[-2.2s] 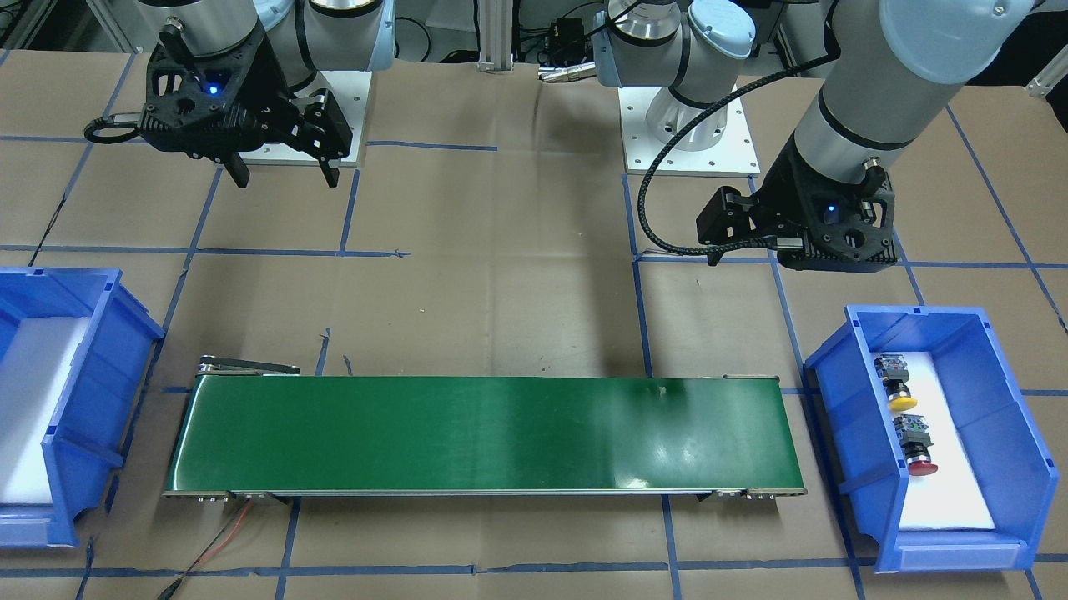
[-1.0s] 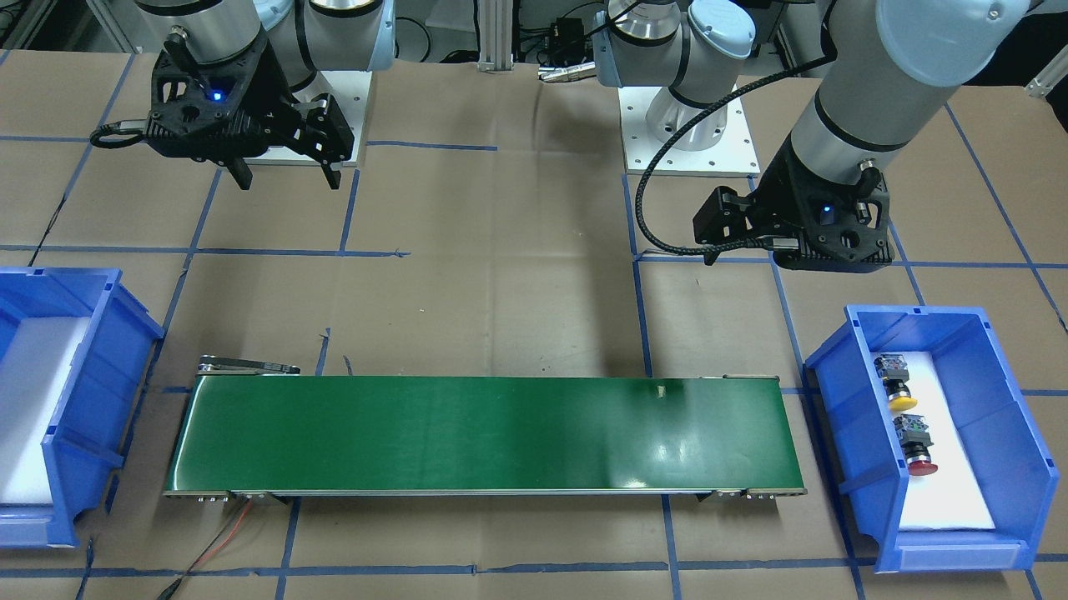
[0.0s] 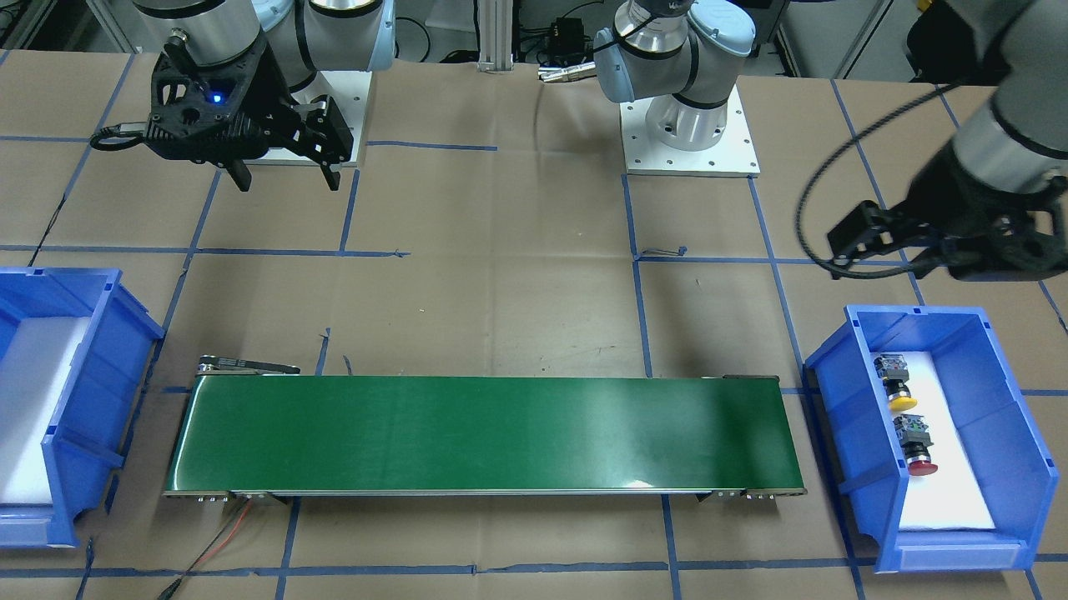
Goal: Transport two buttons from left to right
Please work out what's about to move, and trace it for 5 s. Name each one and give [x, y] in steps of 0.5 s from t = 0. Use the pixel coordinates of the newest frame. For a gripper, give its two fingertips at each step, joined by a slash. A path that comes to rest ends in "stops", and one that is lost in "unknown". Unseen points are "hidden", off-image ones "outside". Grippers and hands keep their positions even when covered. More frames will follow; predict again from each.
yellow push button: [894, 382] [894, 382] [894, 382] [894, 382] [894, 382] [897, 381] [915, 378] [933, 374] [937, 372] [899, 373] [861, 375]
robot's left gripper: [914, 274]/[839, 274] [994, 278]/[923, 276] [1021, 317]/[954, 315] [985, 359]/[923, 358] [945, 378]/[886, 373] [922, 385]/[864, 380] [915, 386]/[867, 383] [920, 388]/[895, 387] [991, 362]/[963, 361] [1006, 353]/[975, 348] [876, 377]/[843, 371]

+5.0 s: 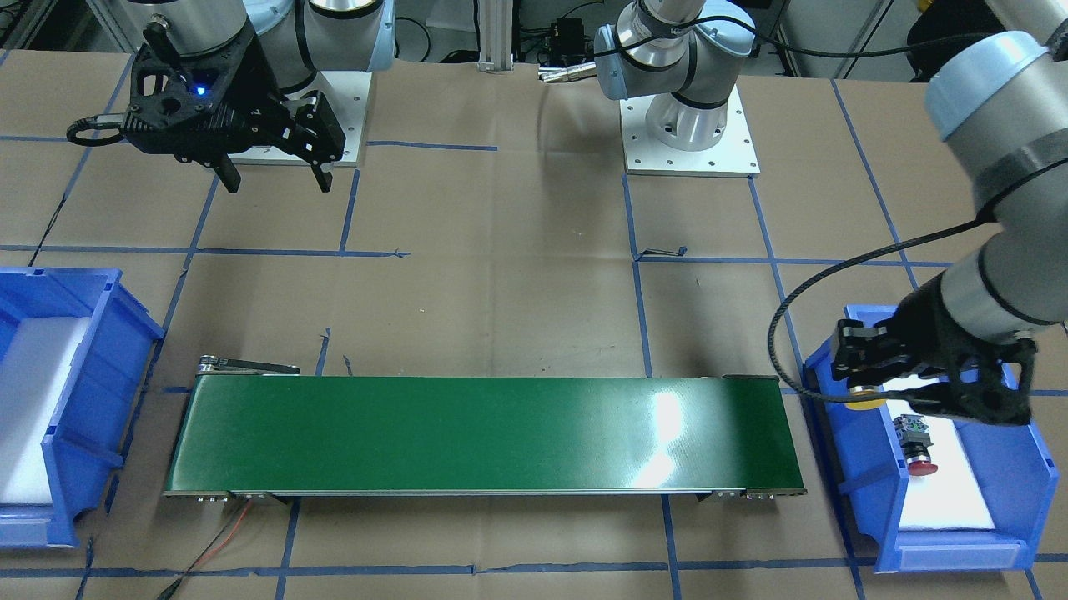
yellow push button: [859, 375] [749, 387] [711, 397] [686, 408] [661, 418] [646, 418] [628, 418] [605, 418] [589, 418] [572, 418] [556, 418]
robot's left gripper: [868, 377]/[836, 372] [725, 395]/[696, 392] [697, 413]/[670, 412] [712, 420]/[664, 418] [755, 406]/[682, 403] [822, 384]/[741, 381] [946, 383]/[867, 380] [1029, 380]/[958, 378] [1007, 413]/[941, 411] [964, 436]/[903, 434] [943, 442]/[885, 440]

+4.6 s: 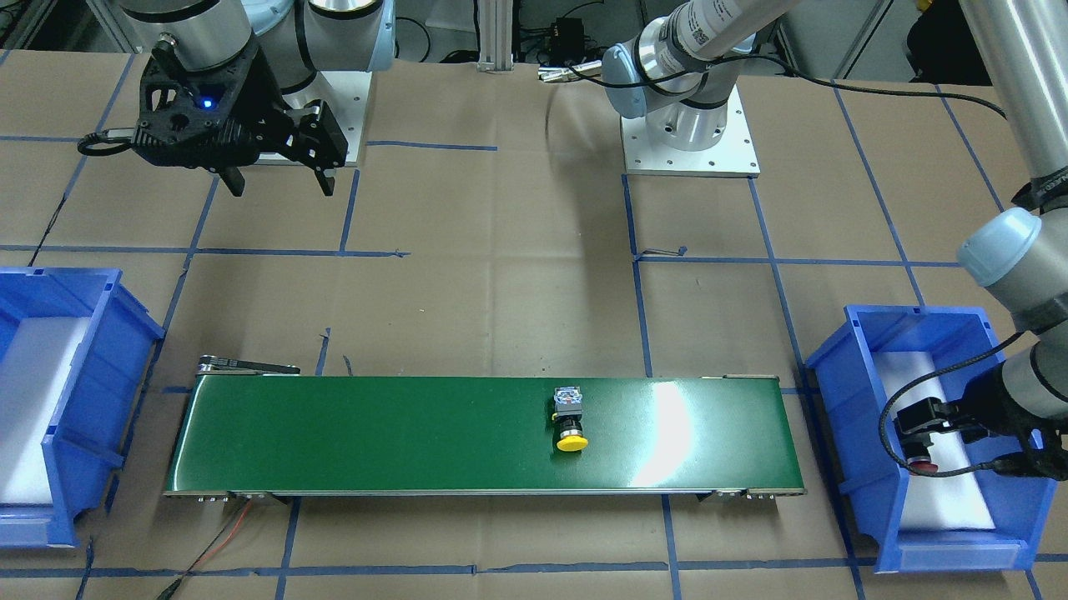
yellow push button: [569, 418] [553, 418] [537, 418] [519, 418] [500, 418] [481, 418] [463, 418] [445, 418] [430, 418] [415, 418] [399, 418]
red push button: [914, 445] [916, 446] [917, 448] [951, 427] [958, 404] [858, 400] [787, 405] [739, 416] [722, 421] [711, 424] [700, 427]
robot's left gripper: [958, 438]/[898, 436] [941, 442]/[884, 440] [929, 448]/[901, 446] [962, 440]/[934, 438] [1000, 384]/[969, 383] [900, 383]/[868, 385] [778, 385]/[747, 391] [744, 406]/[716, 412] [735, 419]/[708, 425] [756, 417]/[705, 428] [781, 372]/[712, 383]
robot's right gripper: [328, 190]/[246, 191] [327, 192]/[245, 192] [325, 192]/[243, 193] [326, 192]/[244, 193] [327, 192]/[245, 193] [327, 195]/[245, 196] [330, 257]/[250, 257] [334, 315]/[255, 315] [334, 333]/[254, 334] [330, 336]/[248, 336] [335, 345]/[254, 346]

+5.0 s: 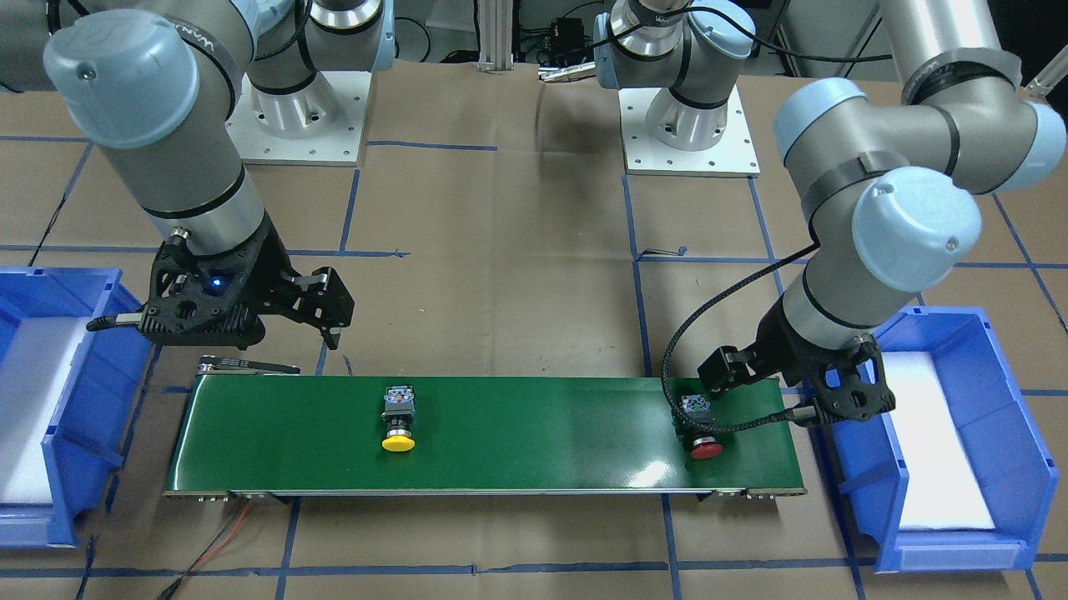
yellow push button: [399, 418] [380, 418] [363, 418] [350, 418] [336, 418] [298, 418] [203, 404] [10, 364] [11, 357] [23, 355] [52, 358]
red push button: [699, 427] [681, 427] [664, 427] [651, 427] [638, 427] [619, 427] [604, 427] [584, 427] [566, 427] [549, 427] [533, 427]
robot's left gripper: [781, 368]/[712, 379] [775, 271]/[698, 270] [775, 240]/[698, 236] stops
robot's right gripper: [335, 347]/[255, 347] [347, 399]/[270, 400] [360, 408]/[288, 410] [365, 400]/[297, 401] [365, 414]/[303, 414] [317, 427]/[286, 427] [203, 398]/[169, 395] [27, 366]/outside [14, 359]/outside [50, 362]/[17, 362] [76, 366]/[46, 367]

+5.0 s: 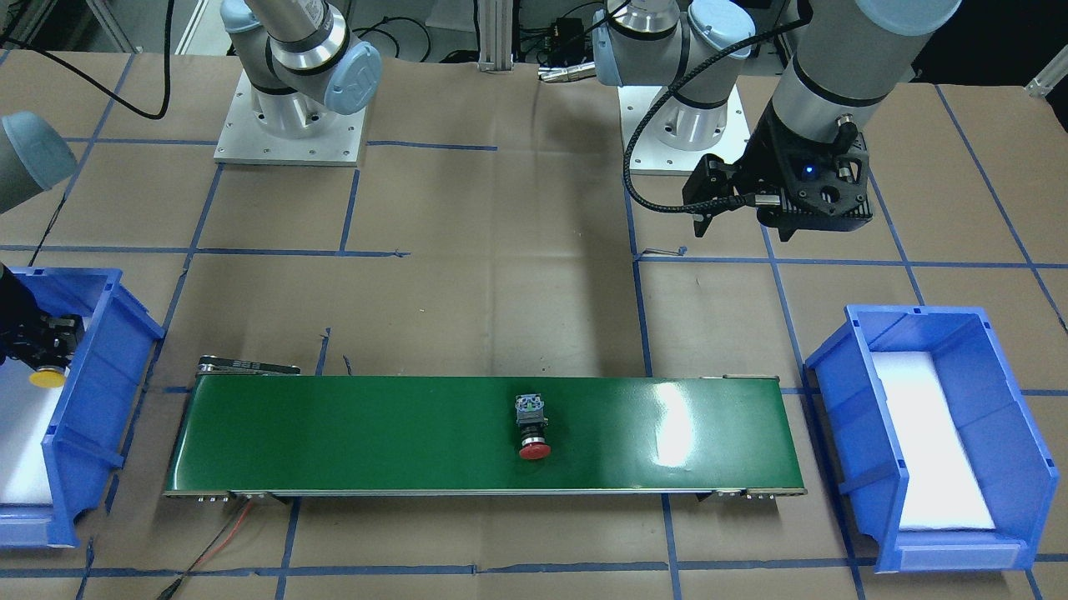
red push button: [532, 427] [514, 427] [496, 427] [479, 427] [461, 427] [442, 427] [423, 427] [404, 427] [384, 427] [367, 428] [350, 428]
robot's right gripper: [77, 366]/[46, 367] [75, 370]/[26, 371] [50, 369]/outside outside [42, 362]/outside [226, 352]/[131, 347] [322, 349]/[237, 345] [345, 374]/[266, 372] [371, 406]/[297, 406] [380, 421]/[310, 422] [382, 422]/[317, 422]

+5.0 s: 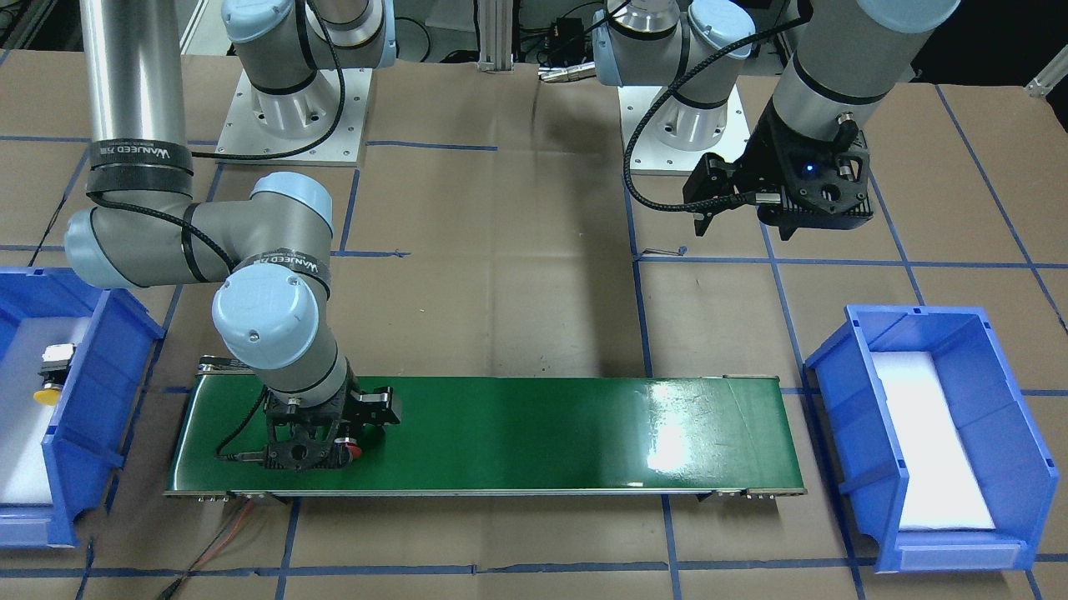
red push button: [349, 428] [327, 428] [220, 411] [66, 386] [36, 396] [7, 405] [5, 420] [16, 427] [25, 432] stops
robot's right gripper: [382, 422]/[317, 423] [354, 426]/[320, 426] [281, 422]/[245, 421] [87, 381]/[47, 382] outside [13, 415]/outside [36, 421]/[4, 425] [49, 426]/[18, 431] [52, 428]/outside outside outside

